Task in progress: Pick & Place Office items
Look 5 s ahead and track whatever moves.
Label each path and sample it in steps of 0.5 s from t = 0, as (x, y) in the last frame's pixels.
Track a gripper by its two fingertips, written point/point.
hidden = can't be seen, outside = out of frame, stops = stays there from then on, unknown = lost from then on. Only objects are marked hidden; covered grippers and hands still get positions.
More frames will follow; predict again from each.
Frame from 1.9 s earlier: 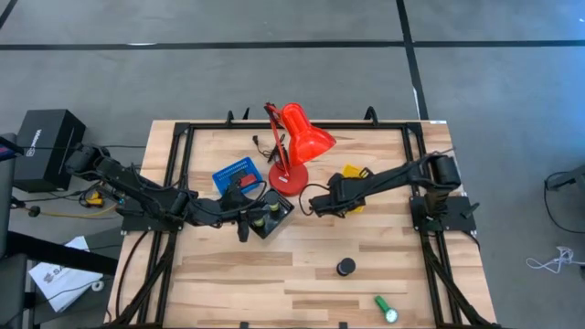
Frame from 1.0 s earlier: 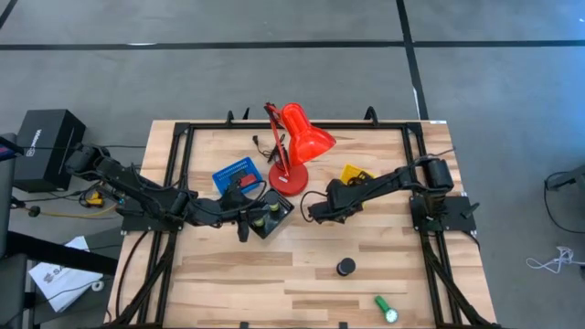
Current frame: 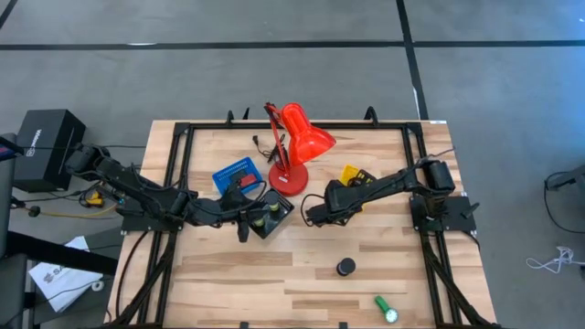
robot's right gripper: (356, 192)/(359, 188) (351, 204)/(352, 203) (353, 212)/(353, 212) (352, 232)/(352, 232) (342, 228)/(342, 226) (339, 233)/(339, 223) (339, 248)/(337, 233) (336, 273)/(331, 257) (340, 276)/(336, 260) (345, 277)/(341, 261) (347, 274)/(343, 259)

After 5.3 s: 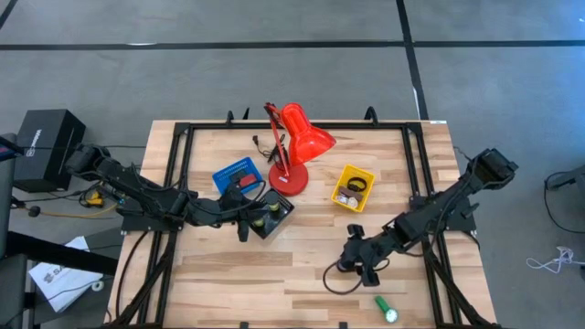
dark round jar: (346, 265) (343, 261) (340, 256) (333, 254) (315, 249) (293, 219) (276, 217) hidden hidden hidden hidden
robot's left gripper: (266, 205)/(268, 211) (266, 205)/(268, 211) (266, 205)/(268, 211) (266, 205)/(268, 211) (260, 198)/(262, 204) (258, 196)/(259, 202) (249, 183)/(250, 189) stops
robot's right gripper: (345, 271)/(342, 257) (341, 266)/(339, 252) (338, 262)/(336, 249) (335, 258)/(334, 246) (319, 252)/(319, 240) (299, 223)/(299, 209) (277, 227)/(276, 213) (267, 225)/(267, 212) (271, 218)/(272, 206) (271, 218)/(272, 206) (267, 216)/(268, 204)

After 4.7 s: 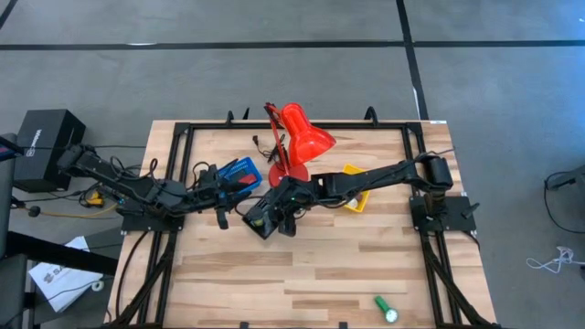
black basket: (268, 214) (268, 214) (269, 214) (269, 214) (269, 214) (270, 214) (270, 214) (277, 214) (282, 214) stops
robot's right gripper: (271, 218)/(272, 206) (268, 217)/(269, 205) (266, 216)/(268, 205) (268, 216)/(270, 205) (269, 219)/(271, 208) (269, 221)/(271, 208) (271, 223)/(273, 209) (287, 225)/(289, 211) (294, 225)/(297, 211) (294, 226)/(298, 211) (305, 228)/(307, 213)

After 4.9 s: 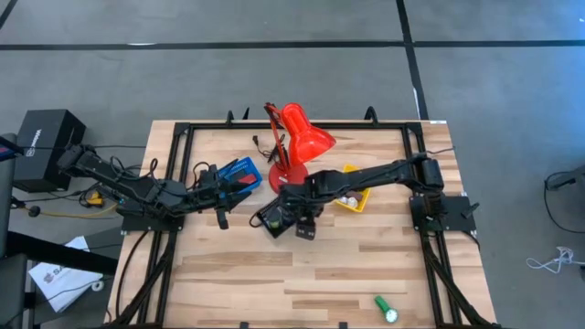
robot's left gripper: (249, 185)/(251, 191) (249, 185)/(251, 191) (249, 185)/(251, 191) (249, 185)/(251, 191) (249, 185)/(251, 191) (253, 192)/(254, 198) (255, 194)/(256, 200) stops
robot's right gripper: (302, 227)/(305, 213) (326, 236)/(329, 220) (349, 272)/(348, 254) (375, 301)/(376, 283) (390, 281)/(397, 263) (377, 299)/(385, 285) (378, 312)/(387, 298) (377, 311)/(386, 298) (372, 306)/(380, 292) (377, 307)/(385, 293) (381, 306)/(387, 295)

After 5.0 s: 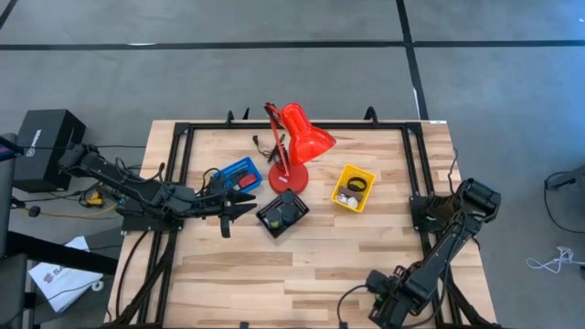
green flashlight: (386, 309) hidden hidden hidden hidden hidden hidden (356, 194) (353, 193) stops
robot's left gripper: (256, 197)/(257, 204) (256, 197)/(257, 204) (256, 197)/(257, 204) (256, 197)/(257, 204) (256, 197)/(257, 204) (256, 197)/(257, 204) (257, 201)/(258, 207) (257, 201)/(258, 208) (252, 193)/(254, 200) (231, 173)/(234, 180) (225, 177)/(228, 184)
robot's right gripper: (381, 306)/(387, 295) (379, 304)/(385, 294) (380, 303)/(386, 294) (383, 299)/(385, 295) (360, 289)/(362, 285) (355, 222)/(356, 218) (348, 193)/(349, 188) (350, 194)/(352, 182) (366, 179)/(368, 166) (363, 176)/(367, 166) (370, 179)/(373, 168)

